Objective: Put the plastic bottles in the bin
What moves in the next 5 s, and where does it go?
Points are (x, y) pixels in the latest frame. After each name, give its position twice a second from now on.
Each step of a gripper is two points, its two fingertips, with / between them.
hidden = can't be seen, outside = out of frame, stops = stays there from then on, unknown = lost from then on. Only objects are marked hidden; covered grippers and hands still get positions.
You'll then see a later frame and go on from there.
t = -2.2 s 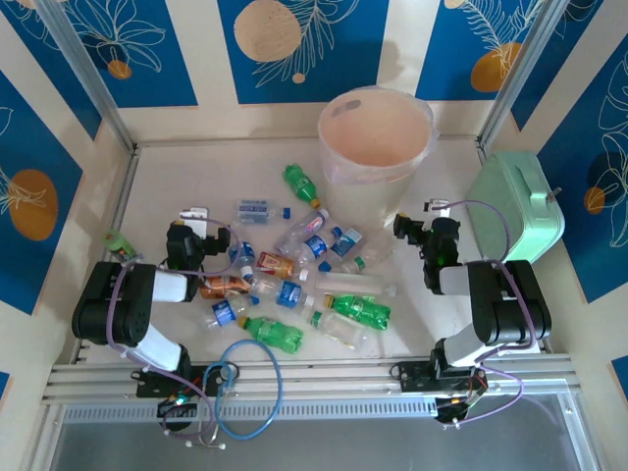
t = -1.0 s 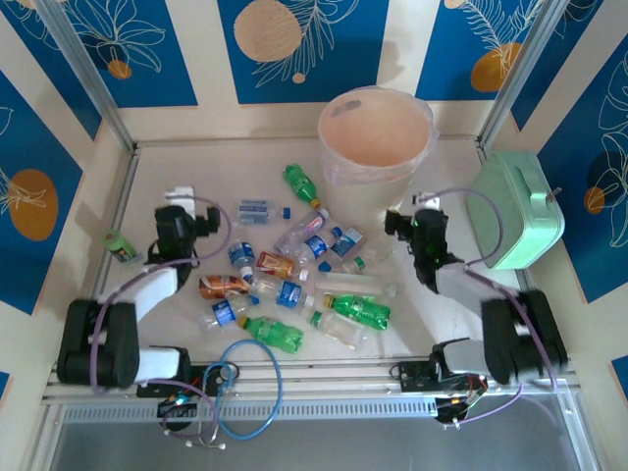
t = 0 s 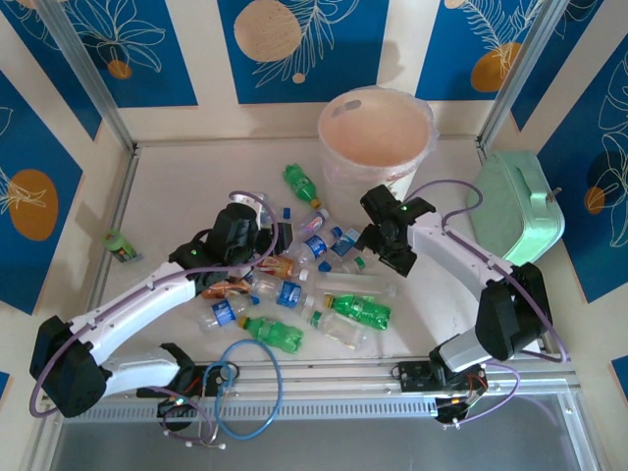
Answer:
clear bottle with green neck label: (371, 255) (373, 257) (374, 258) (376, 258) (379, 253) (396, 238) (416, 221) (405, 163) (395, 117) hidden hidden
robot's right gripper: (369, 250)/(399, 267) (369, 242)/(394, 261) (369, 244)/(392, 263) (375, 250)/(392, 265) (378, 244)/(392, 257) (397, 243)/(412, 257) (412, 199)/(430, 212) (395, 126)/(411, 140) (391, 100)/(406, 115) (391, 99)/(411, 121) (391, 129)/(417, 148)

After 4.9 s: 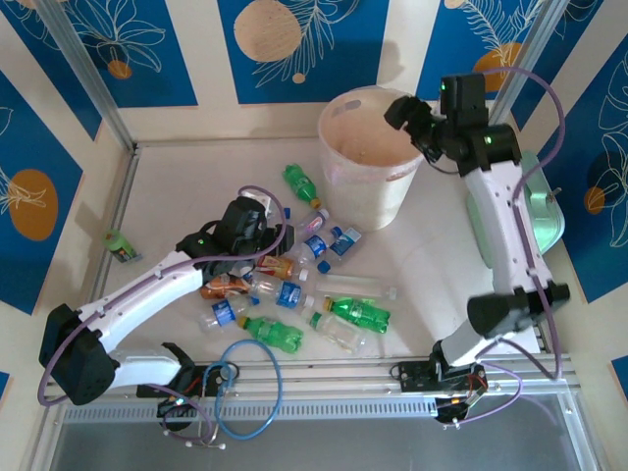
clear unlabelled bottle: (354, 287) (354, 287) (354, 287) (354, 287) (354, 285) (354, 285) (363, 273) (389, 209) (404, 105) (382, 98) hidden
robot's left gripper: (266, 230)/(289, 232) (315, 255)/(335, 274) (333, 269)/(346, 295) (339, 275)/(347, 298) (346, 274)/(352, 294) (349, 278)/(354, 294) (354, 276)/(359, 292) (372, 218)/(382, 238) (377, 115)/(396, 130) (362, 110)/(385, 119) (357, 116)/(385, 127)
robot's right gripper: (392, 116)/(417, 137) (413, 222)/(445, 240) (425, 245)/(455, 268) (427, 246)/(454, 271) (426, 244)/(451, 269) (427, 243)/(451, 269) (432, 238)/(456, 264) (441, 233)/(462, 260) (431, 239)/(450, 265) (420, 249)/(439, 274) (408, 251)/(429, 273)

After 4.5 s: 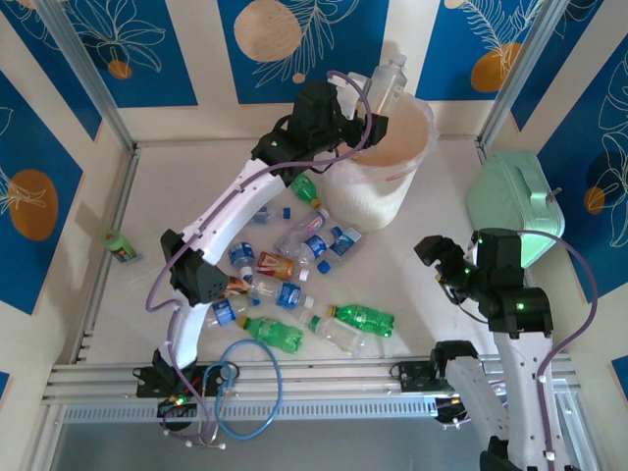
clear bottle with green neck label: (335, 333) (335, 333) (335, 333) (335, 333) (335, 333) (336, 333) (338, 328) (337, 319) (339, 289) (353, 191) (379, 122)
green bottle with yellow cap: (363, 319) (363, 319) (363, 319) (363, 319) (363, 319) (368, 317) (380, 310) (391, 299) (390, 305) (392, 297) (392, 298)
robot's left gripper: (362, 110)/(384, 119) (358, 117)/(386, 128) (288, 153)/(319, 163) (256, 237)/(283, 238) (244, 256)/(268, 252) (240, 256)/(264, 251) (239, 260)/(263, 254) (239, 263)/(263, 257) (240, 262)/(264, 256) (247, 261)/(269, 255) (247, 257)/(270, 252)
robot's right gripper: (420, 249)/(439, 274) (410, 251)/(430, 274) (357, 280)/(390, 284) (341, 310)/(371, 301) (327, 333)/(353, 319) (327, 343)/(352, 326) (331, 337)/(351, 322) (333, 327)/(351, 315) (331, 297)/(352, 289) (348, 194)/(371, 197) (375, 126)/(395, 137)

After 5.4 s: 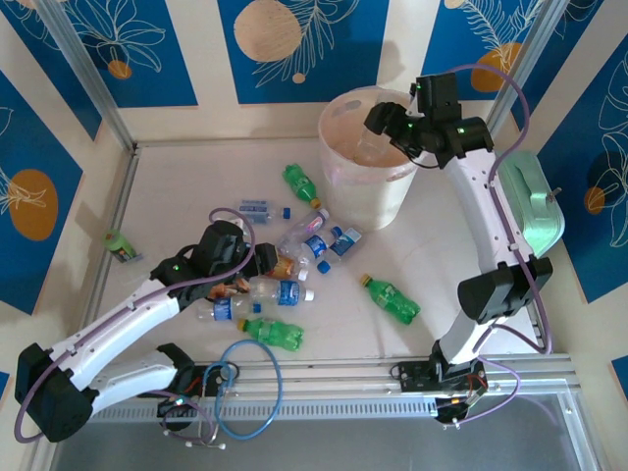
green bottle with yellow cap: (391, 299) (391, 299) (390, 299) (389, 299) (388, 298) (384, 295) (381, 290) (380, 288) (381, 289) (361, 282) (331, 278)
robot's left gripper: (249, 258)/(272, 253) (250, 257)/(273, 253) (249, 251)/(273, 250) (255, 254)/(277, 252) (261, 255)/(281, 252) (263, 254)/(283, 251) (262, 258)/(283, 256) (263, 259)/(283, 256) (263, 259)/(283, 256) (268, 260)/(288, 257) (299, 252)/(314, 247)
robot's right gripper: (373, 123)/(395, 137) (370, 120)/(397, 135) (357, 211)/(390, 210) (381, 276)/(418, 282) (384, 291)/(417, 304) (373, 302)/(406, 309) (369, 297)/(400, 301) (373, 298)/(397, 301) (372, 300)/(395, 302) (358, 298)/(378, 296) (321, 301)/(337, 294)

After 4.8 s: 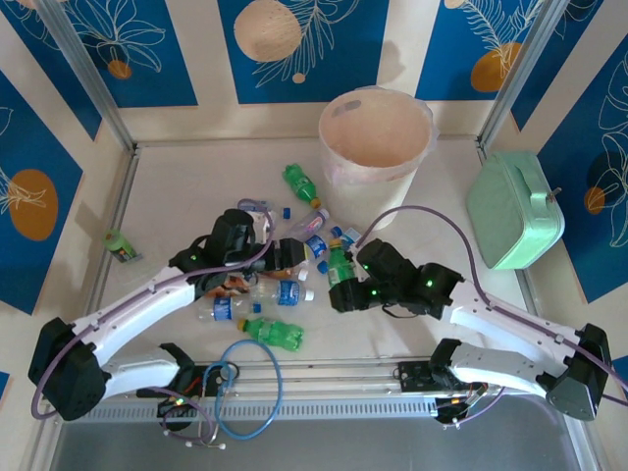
green bottle with yellow cap: (341, 276) (316, 282) (318, 273) (334, 216) (361, 151) (377, 171) hidden hidden hidden hidden hidden
robot's left gripper: (289, 256)/(306, 252) (304, 251)/(315, 246) (309, 248)/(314, 246) (311, 184)/(316, 181) (343, 95)/(346, 90) (343, 102)/(353, 86) (267, 117)/(290, 108) (216, 260)/(244, 253) (212, 280)/(237, 270) (208, 289)/(231, 276) (209, 291)/(231, 278)
robot's right gripper: (334, 297)/(352, 291) (314, 304)/(329, 296) (314, 304)/(330, 296) (351, 276)/(380, 268) (355, 295)/(384, 291) (358, 296)/(388, 293) (330, 306)/(361, 295) (295, 320)/(321, 301) (279, 343)/(300, 319) (275, 352)/(293, 329) (279, 352)/(293, 334)

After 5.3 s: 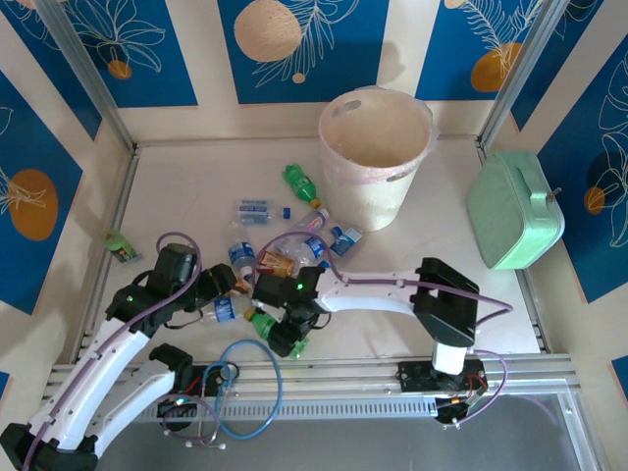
green bottle with yellow cap: (278, 334) (277, 307) (304, 225) (360, 119) (381, 113) (366, 164) (371, 157) stops
robot's left gripper: (210, 291)/(231, 278) (215, 281)/(235, 268) (220, 275)/(239, 263) (223, 276)/(242, 264) (225, 277)/(244, 266) (224, 277)/(244, 266) (206, 288)/(227, 275) (209, 273)/(233, 261) (223, 250)/(253, 241) (230, 249)/(255, 242) (233, 256)/(257, 250)
robot's right gripper: (284, 348)/(297, 331) (284, 328)/(297, 313) (301, 249)/(319, 240) (347, 139)/(367, 142) (365, 129)/(389, 137) (362, 129)/(391, 138) (317, 216)/(345, 206) (311, 263)/(339, 255) (314, 262)/(343, 256) (320, 263)/(349, 257) (324, 260)/(353, 255)

